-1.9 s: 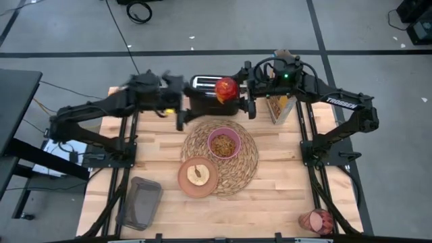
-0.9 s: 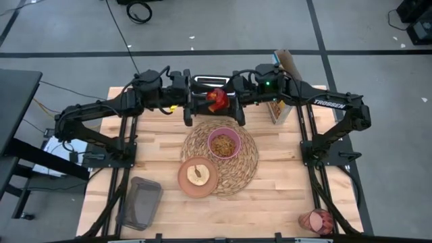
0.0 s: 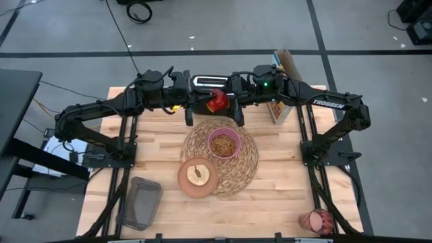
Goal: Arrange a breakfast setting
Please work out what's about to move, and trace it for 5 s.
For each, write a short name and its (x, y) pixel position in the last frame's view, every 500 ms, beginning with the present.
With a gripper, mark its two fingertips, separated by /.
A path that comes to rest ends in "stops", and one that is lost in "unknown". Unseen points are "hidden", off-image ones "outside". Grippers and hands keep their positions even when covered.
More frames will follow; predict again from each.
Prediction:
red apple: (217, 101) (215, 105) (208, 108) (204, 119) (203, 124) (202, 130) (201, 133) (199, 134) stops
robot's left gripper: (216, 97)/(216, 98) (215, 98)/(215, 98) (208, 100)/(208, 101) (205, 112)/(205, 112) (200, 120)/(200, 120) (204, 127)/(204, 128) (202, 129)/(202, 130) (202, 133)/(203, 133) (199, 130)/(199, 130) stops
robot's right gripper: (214, 111)/(214, 93) (218, 112)/(218, 92) (243, 101)/(245, 82) (266, 96)/(268, 76) (261, 97)/(264, 77) (252, 102)/(255, 82) (252, 106)/(254, 87) stops

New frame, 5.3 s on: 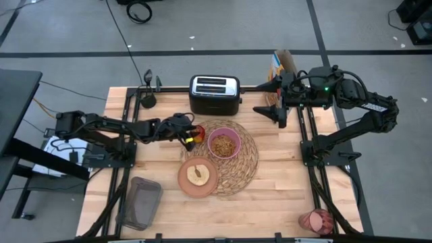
robot's left gripper: (197, 128)/(200, 133) (192, 125)/(195, 130) (185, 105)/(188, 110) (167, 84)/(176, 91) (150, 60)/(163, 60) (156, 48)/(171, 49) (155, 56)/(169, 57) (144, 70)/(156, 71) (140, 77)/(151, 78) stops
robot's right gripper: (252, 108)/(254, 89) (252, 110)/(253, 91) (244, 112)/(244, 93) (237, 118)/(237, 97) (259, 102)/(258, 79) (262, 85)/(267, 62) (251, 74)/(260, 55) (241, 74)/(251, 56) (240, 76)/(249, 58) stops

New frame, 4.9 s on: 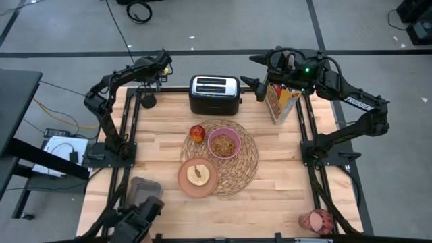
metal spoon: (149, 85) (149, 85) (149, 85) (149, 85) (149, 82) (147, 77) (140, 72) (158, 69) (176, 65) (194, 62) (202, 66)
robot's left gripper: (141, 77)/(148, 77) (142, 80)/(148, 80) (143, 80)/(146, 81) (144, 80)/(145, 80) (142, 75)/(143, 75) (138, 69)/(139, 69) (135, 61)/(136, 61) (135, 47)/(136, 46) (156, 35)/(156, 35) (186, 51)/(187, 51) (201, 59)/(201, 59)
robot's right gripper: (240, 76)/(248, 58) (240, 76)/(249, 58) (240, 76)/(249, 57) (240, 76)/(249, 57) (241, 76)/(249, 57) (241, 76)/(249, 57) (241, 76)/(249, 57) (241, 76)/(250, 56) (227, 86)/(235, 64) (216, 82)/(224, 64) (207, 76)/(213, 64)

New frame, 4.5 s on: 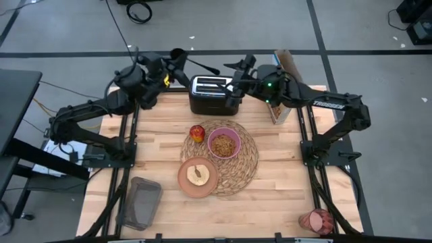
metal spoon: (194, 62) (202, 66) (209, 70) (215, 73) (215, 73) (215, 73) (229, 80) (250, 105) (269, 136) (261, 165) (252, 158)
robot's left gripper: (186, 51)/(187, 51) (201, 59)/(201, 59) (207, 63)/(208, 64) (208, 63)/(209, 64) (208, 63)/(209, 64) (204, 62)/(210, 64) (168, 49)/(176, 56) (157, 60)/(165, 67) (158, 66)/(166, 73) (161, 92)/(166, 102) (162, 102)/(165, 112)
robot's right gripper: (216, 82)/(224, 64) (207, 76)/(213, 64) (207, 71)/(211, 65) (208, 70)/(209, 67) (208, 70)/(208, 69) (208, 69)/(209, 69) (219, 75)/(220, 75) (240, 100)/(240, 100) (261, 134)/(261, 134) (256, 165)/(257, 165) (251, 161)/(252, 161)

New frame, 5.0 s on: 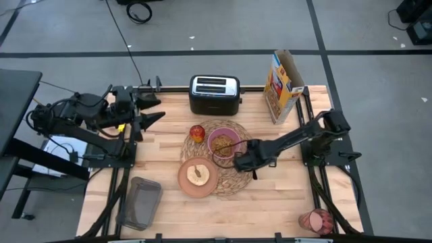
metal spoon: (252, 158) (253, 159) (253, 160) (255, 161) (255, 161) (252, 160) (251, 160) (251, 165) (254, 173) stops
robot's left gripper: (162, 102)/(165, 112) (163, 104)/(165, 115) (163, 104)/(165, 115) (163, 104)/(165, 115) (163, 104)/(165, 115) (163, 104)/(165, 115) (163, 104)/(165, 115) (163, 104)/(165, 115) (155, 100)/(157, 111) (155, 100)/(157, 111) (157, 112)/(156, 123)
robot's right gripper: (251, 161)/(252, 161) (250, 157)/(251, 157) (250, 158)/(254, 157) (251, 158)/(256, 158) (253, 160)/(254, 160) (250, 158)/(251, 157) (250, 159)/(251, 159) (249, 165)/(251, 164) (253, 172)/(254, 171) (251, 171)/(253, 171) (251, 161)/(253, 160)

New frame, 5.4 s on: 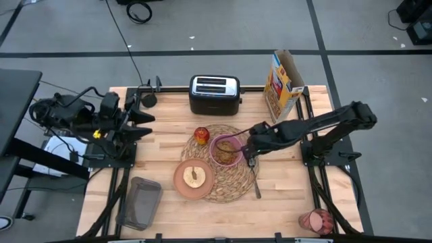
robot's left gripper: (157, 119)/(153, 130) (168, 102)/(170, 113) (174, 63)/(184, 70) (174, 42)/(186, 48) (178, 51)/(190, 58) (181, 57)/(191, 64) (200, 87)/(206, 96) (203, 104)/(207, 115) stops
robot's right gripper: (251, 149)/(254, 148) (254, 137)/(257, 135) (251, 111)/(253, 109) (252, 96)/(253, 93) (252, 97)/(254, 94) (252, 103)/(253, 99) (258, 143)/(259, 140) (286, 191)/(287, 186) (309, 235)/(315, 229) (305, 235)/(314, 230) (315, 228)/(323, 222)

